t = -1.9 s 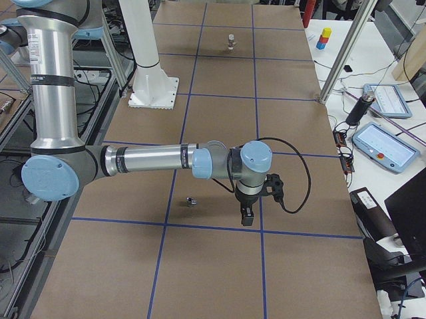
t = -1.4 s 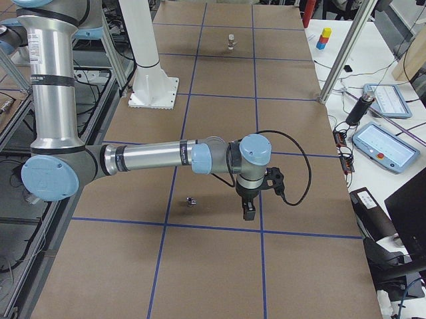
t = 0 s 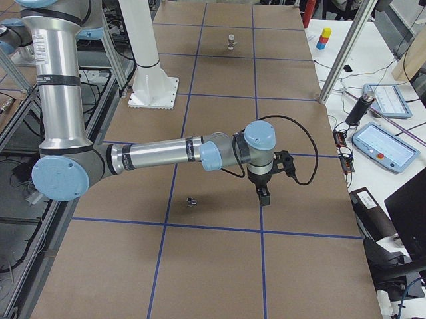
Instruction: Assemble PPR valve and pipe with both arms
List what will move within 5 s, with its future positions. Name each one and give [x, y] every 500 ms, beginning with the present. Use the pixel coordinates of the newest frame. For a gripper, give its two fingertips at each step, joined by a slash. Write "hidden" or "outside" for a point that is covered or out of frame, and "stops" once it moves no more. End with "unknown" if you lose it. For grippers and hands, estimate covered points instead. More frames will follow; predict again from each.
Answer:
robot's left gripper: outside [245, 13]/[240, 17] [240, 27]/[236, 32] [236, 34]/[232, 39] [233, 38]/[228, 43] [232, 39]/[228, 44] [232, 39]/[228, 44] [232, 40]/[228, 44] [231, 41]/[229, 44] [231, 39]/[229, 42] [236, 42]/[234, 45]

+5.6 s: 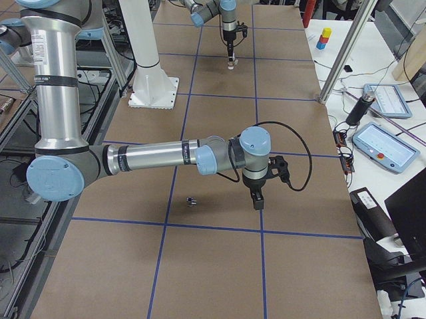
white and brass PPR valve: [231, 62] [229, 76] [228, 85] [227, 88] stops
robot's left gripper: [231, 59]/[231, 63] [230, 76]/[231, 80] [228, 83]/[229, 87] [224, 85]/[225, 90] [223, 82]/[225, 89] [222, 60]/[221, 69] [236, 25]/[232, 33] outside outside stops
robot's right gripper: [251, 185]/[257, 206] [251, 185]/[257, 206] [251, 185]/[257, 206] [251, 185]/[257, 206] [251, 184]/[257, 205] [248, 179]/[253, 200] [235, 174]/[238, 195] [219, 180]/[220, 200] [207, 187]/[208, 207] [201, 186]/[202, 205] [196, 189]/[198, 207]

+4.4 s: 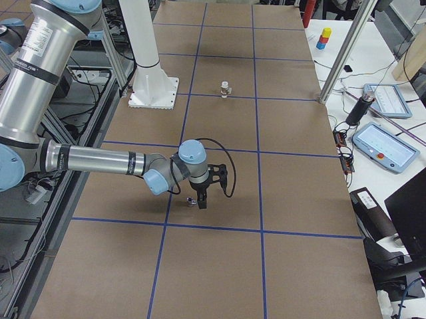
small metal pipe fitting: [191, 201] [191, 201] [191, 201] [191, 201] [191, 201] [192, 201] [203, 191] [215, 181] [227, 169] [239, 132] [234, 100]
robot's right gripper: [203, 186]/[204, 205] [197, 189]/[198, 207] [193, 190]/[195, 208] [190, 192]/[192, 208] [191, 194]/[193, 206] [192, 197]/[193, 203] [194, 194]/[195, 200] [210, 182]/[211, 187] [232, 155]/[233, 160] [243, 118]/[243, 122] [237, 83]/[236, 86]

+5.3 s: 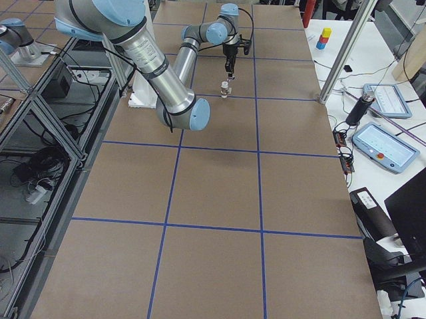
robot's right gripper: [232, 74]/[230, 77] [224, 73]/[223, 76] [224, 76]/[223, 78] [225, 77]/[224, 79] [225, 77]/[224, 80] [225, 77]/[224, 80] [226, 77]/[225, 80] [226, 79]/[226, 82] [227, 79]/[225, 83] [228, 74]/[225, 83] [243, 69]/[241, 79]

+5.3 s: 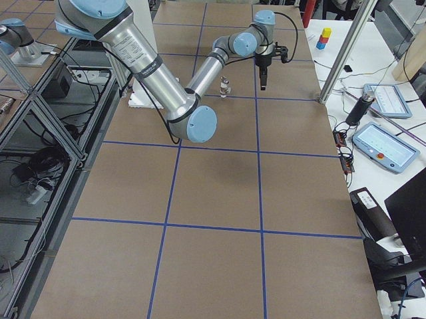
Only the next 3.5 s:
robot's right gripper: [261, 77]/[261, 88] [275, 114]/[281, 128] [268, 153]/[275, 170] [248, 188]/[251, 208] [238, 195]/[240, 218] [234, 200]/[234, 223] stops

